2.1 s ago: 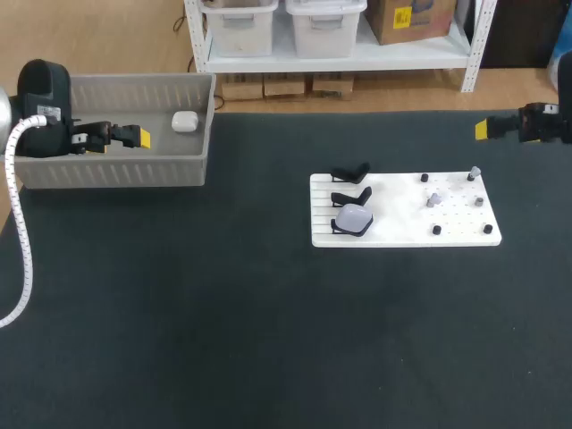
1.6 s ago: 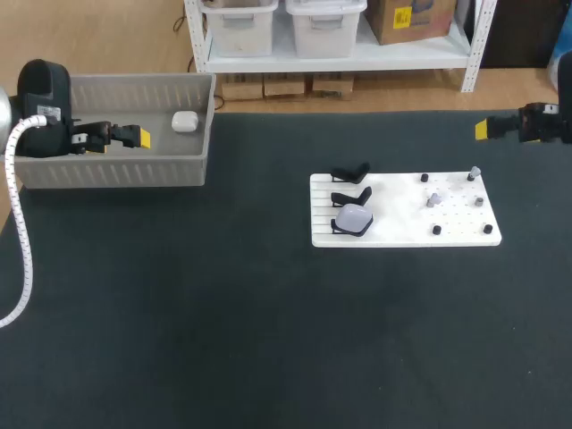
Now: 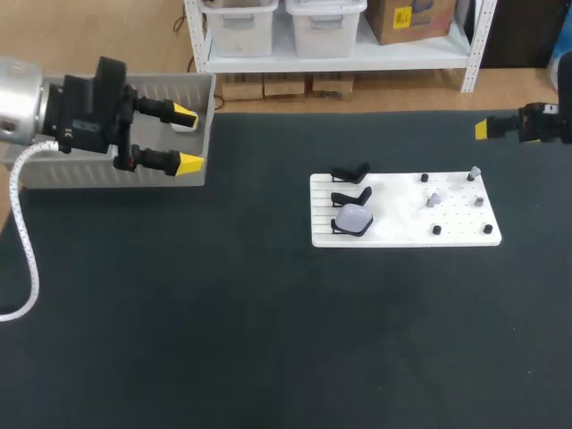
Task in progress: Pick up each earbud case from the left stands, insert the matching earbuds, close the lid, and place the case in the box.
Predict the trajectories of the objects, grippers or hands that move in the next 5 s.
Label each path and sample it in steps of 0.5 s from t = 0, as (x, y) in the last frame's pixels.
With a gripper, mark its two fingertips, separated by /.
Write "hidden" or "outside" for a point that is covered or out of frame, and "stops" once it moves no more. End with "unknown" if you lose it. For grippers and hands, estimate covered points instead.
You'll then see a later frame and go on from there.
robot's left gripper: (194, 122)/(200, 162) (207, 134)/(207, 173) (253, 169)/(251, 209) (279, 185)/(279, 224) (300, 193)/(302, 226) (317, 206)/(318, 235) (330, 206)/(331, 228) (339, 209)/(340, 225) (343, 210)/(343, 227) (346, 212)/(347, 228) (348, 212)/(348, 229)

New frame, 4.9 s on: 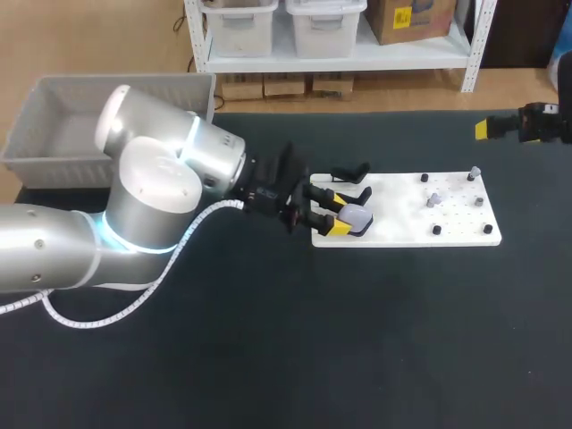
lavender earbud case: (354, 218) (353, 209) (352, 193) (350, 180) (347, 168) stops
robot's left gripper: (347, 212)/(348, 229) (350, 216)/(350, 226) (348, 193)/(348, 203) (345, 159)/(345, 171) (347, 163)/(347, 175) stops
robot's right gripper: (479, 134)/(520, 137) (479, 134)/(520, 137) (479, 134)/(520, 137) (479, 134)/(520, 137) (479, 134)/(520, 137) (479, 134)/(520, 137) (479, 134)/(520, 137) (451, 147)/(490, 139) (402, 180)/(442, 167) (361, 184)/(402, 173) (351, 177)/(392, 171)

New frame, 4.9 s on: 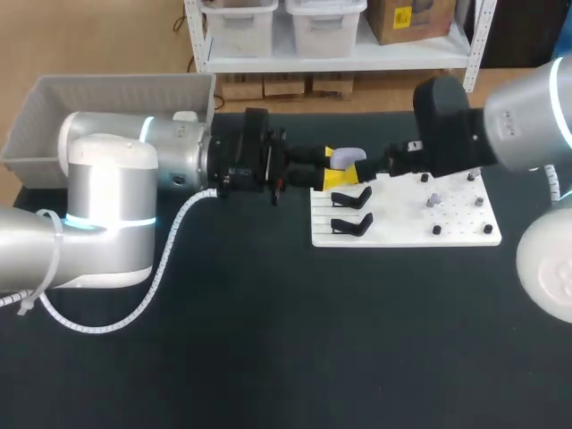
robot's right gripper: (351, 178)/(393, 171) (351, 175)/(391, 170) (354, 170)/(394, 166) (357, 156)/(397, 152) (393, 144)/(436, 131) (443, 152)/(495, 134) (449, 162)/(502, 147) (449, 162)/(502, 146) (451, 169)/(502, 151) (455, 173)/(496, 156) (467, 173)/(488, 163)

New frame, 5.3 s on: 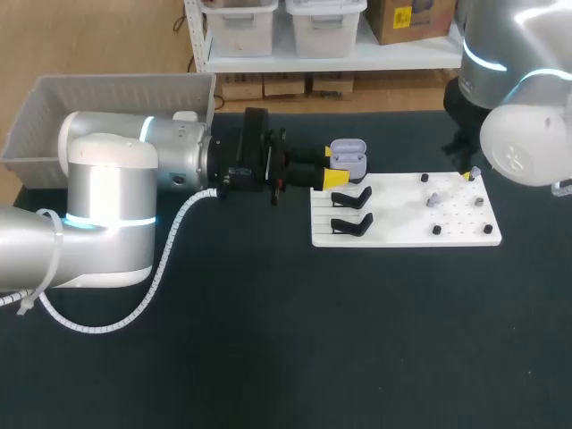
lavender earbud: (475, 173) (475, 173) (475, 173) (476, 173) (481, 167) (485, 154) (479, 140) (474, 127) (466, 120) (454, 124) (436, 128)
robot's right gripper: (467, 176)/(488, 166) (468, 178)/(486, 169) (470, 177)/(484, 170) (472, 178)/(483, 173) (477, 171)/(485, 167) (485, 166)/(496, 165) (480, 163)/(491, 161) (470, 151)/(481, 150) (453, 125)/(466, 127) (440, 129)/(453, 132) (434, 127)/(446, 130)

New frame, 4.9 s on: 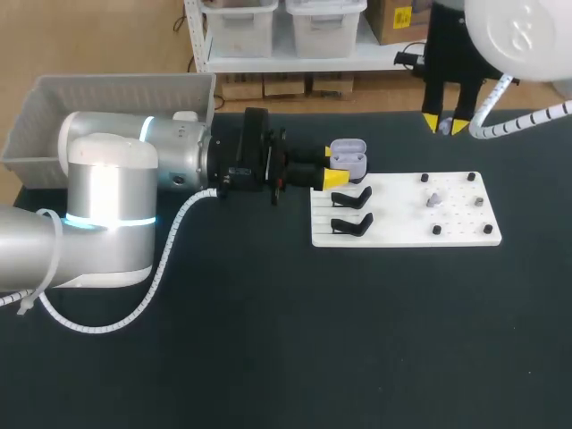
lavender earbud: (445, 127) (401, 131) (377, 139) (358, 145) (351, 154) (347, 161) (342, 163) (345, 162) (347, 161) (350, 163) (352, 163)
robot's right gripper: (441, 130)/(453, 133) (401, 134)/(413, 137) (375, 140)/(388, 144) (360, 146)/(372, 150) (352, 154)/(363, 158) (347, 156)/(357, 160) (344, 160)/(355, 165) (346, 160)/(356, 165) (349, 159)/(359, 164) (351, 161)/(361, 166) (329, 144)/(372, 162)

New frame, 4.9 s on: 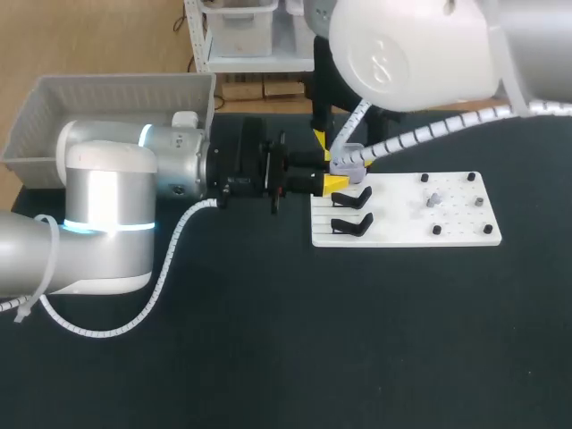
robot's right gripper: (333, 149)/(367, 165) (362, 151)/(418, 164) (417, 159)/(467, 169) (427, 177)/(475, 187) (420, 176)/(480, 189) (417, 184)/(475, 196) (416, 197)/(463, 205) (427, 202)/(452, 207) (428, 203)/(448, 207) (430, 202)/(446, 206) (430, 204)/(443, 207)

